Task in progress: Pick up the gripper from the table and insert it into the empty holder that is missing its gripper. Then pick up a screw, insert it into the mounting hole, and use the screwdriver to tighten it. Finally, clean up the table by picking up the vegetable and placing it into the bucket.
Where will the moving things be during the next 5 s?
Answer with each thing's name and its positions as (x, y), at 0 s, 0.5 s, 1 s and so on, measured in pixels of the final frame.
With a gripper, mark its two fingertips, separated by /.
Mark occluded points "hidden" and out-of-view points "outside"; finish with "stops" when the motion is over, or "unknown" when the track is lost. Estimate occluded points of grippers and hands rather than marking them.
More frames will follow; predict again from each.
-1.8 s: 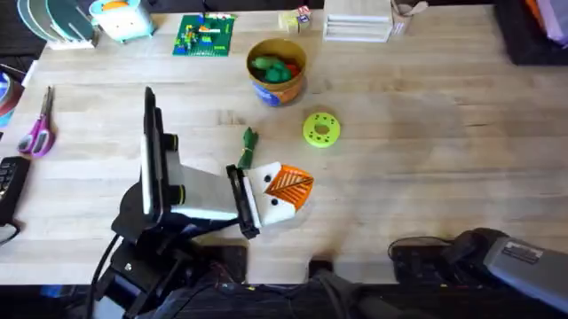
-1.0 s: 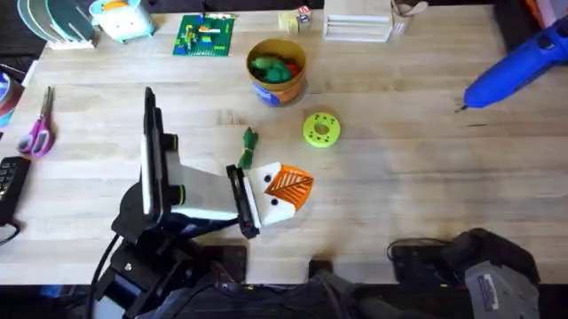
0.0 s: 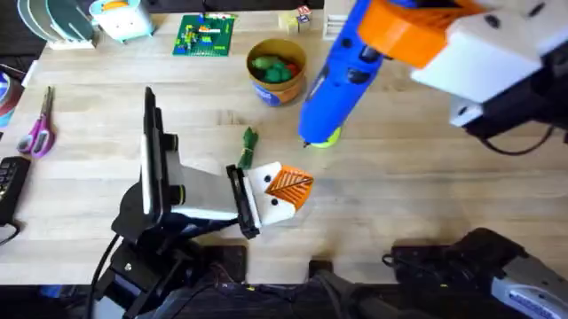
blue electric screwdriver: (357, 48) (284, 77) (260, 94) (261, 95) stops
right gripper: (362, 32)/(387, 5) (265, 82)/(286, 43) (240, 117)/(255, 71) (241, 118)/(256, 72) (245, 119)/(260, 74) (240, 119)/(255, 74) (240, 119)/(255, 74) (240, 120)/(255, 76) (245, 117)/(259, 75) stops

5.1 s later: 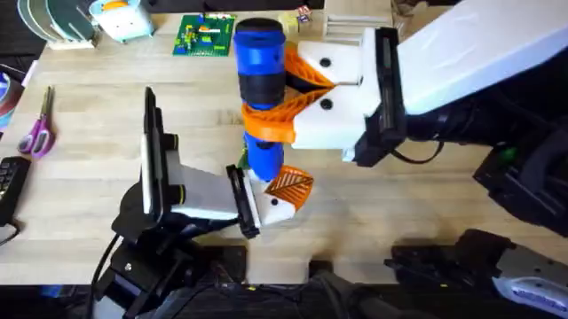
blue electric screwdriver: (262, 99) (280, 73) (305, 56) (357, 77) (409, 98) (418, 98) (417, 93) (416, 87) stops
left gripper: (312, 178)/(313, 181) (312, 178)/(313, 181) (312, 178)/(313, 181) (312, 178)/(313, 180) (312, 177)/(313, 180) (305, 165)/(314, 179) (296, 151)/(315, 179) (288, 136)/(317, 178) (237, 117)/(283, 144) (222, 126)/(274, 141) (223, 136)/(269, 146)
right gripper: (243, 116)/(256, 74) (261, 89)/(277, 47) (287, 70)/(304, 30) (345, 90)/(356, 58) (404, 110)/(408, 87) (410, 95)/(413, 73) (403, 71)/(405, 49) (395, 47)/(397, 24) (393, 37)/(394, 11) stops

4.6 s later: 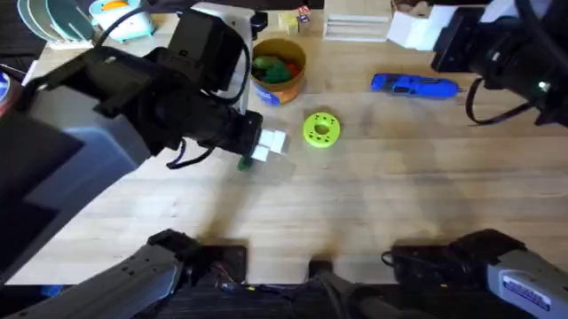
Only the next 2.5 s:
green toy asparagus bundle: (248, 148) (248, 148) (248, 148) (245, 107) (257, 65) (263, 54)
left gripper: (222, 129)/(273, 142) (223, 138)/(268, 147) (223, 146)/(262, 152) (233, 106)/(253, 110) (251, 52)/(262, 54) (259, 32)/(272, 35)

